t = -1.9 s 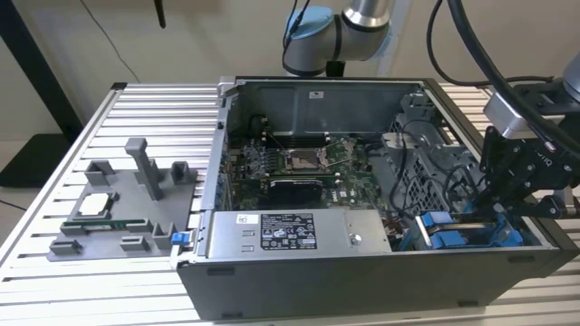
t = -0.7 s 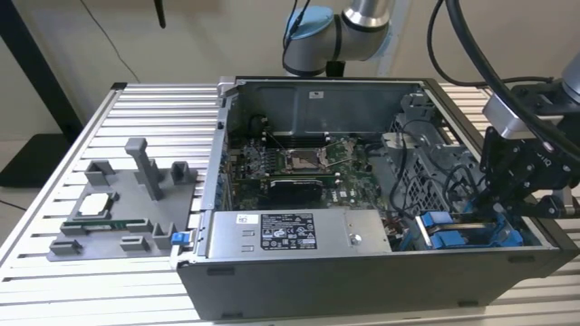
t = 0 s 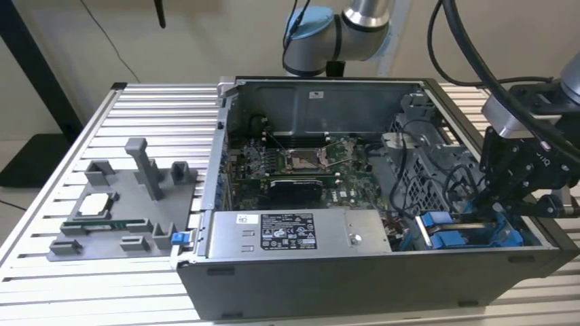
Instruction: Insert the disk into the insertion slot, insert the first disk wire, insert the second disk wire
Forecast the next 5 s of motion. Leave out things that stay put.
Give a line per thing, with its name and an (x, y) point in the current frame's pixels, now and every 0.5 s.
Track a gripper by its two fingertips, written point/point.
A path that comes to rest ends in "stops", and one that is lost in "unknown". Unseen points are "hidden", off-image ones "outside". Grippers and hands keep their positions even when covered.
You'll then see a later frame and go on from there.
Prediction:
gripper: (482, 209)/(482, 209) (481, 210)/(481, 210) (480, 211)/(480, 211) (479, 212)/(479, 212) (471, 179)/(503, 234) (474, 173)/(507, 228) (479, 165)/(513, 221) (484, 158)/(520, 214) (487, 153)/(524, 210) (489, 153)/(526, 209) (495, 150)/(533, 204)

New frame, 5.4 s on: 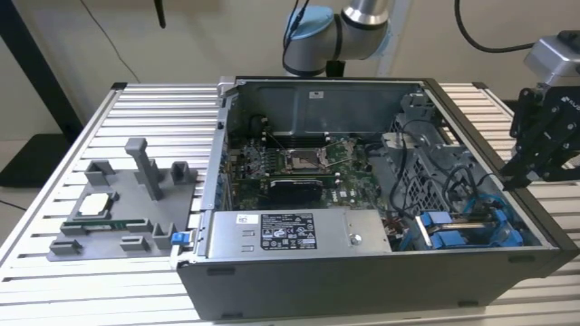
gripper: (501, 147)/(539, 201) (501, 147)/(539, 201) (503, 147)/(541, 201) (502, 149)/(540, 202) (501, 151)/(538, 203) (501, 151)/(538, 204) (500, 153)/(537, 205) (509, 184)/(509, 184) stops

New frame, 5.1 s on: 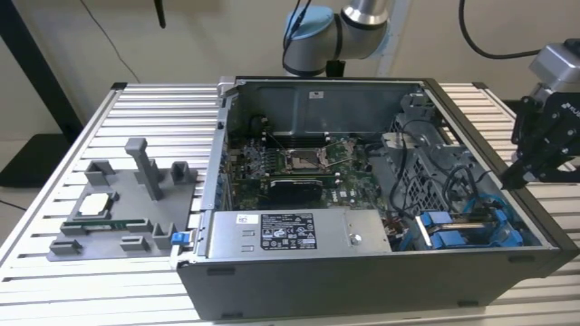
black disk cable: (478, 180) (475, 176) (469, 173) (463, 170) (459, 172) (456, 174) (452, 176) (449, 177) stops
gripper: (509, 181)/(509, 181) (505, 178)/(505, 178) (498, 175)/(498, 175) (490, 173)/(490, 173) (479, 173)/(479, 173) (471, 175)/(471, 175) (466, 181)/(466, 181) (465, 189)/(465, 189) (467, 194)/(467, 194) (469, 197)/(469, 197) (470, 200)/(470, 200)

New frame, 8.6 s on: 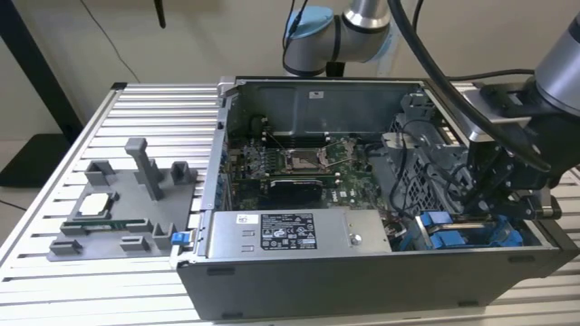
gripper: (471, 206)/(471, 206) (471, 207)/(471, 207) (470, 208)/(470, 208) (469, 208)/(469, 208) (469, 208)/(469, 208) (469, 208)/(469, 208) (468, 209)/(468, 209) (467, 210)/(467, 210) (458, 179)/(487, 236) (462, 173)/(492, 231) (469, 162)/(502, 220)

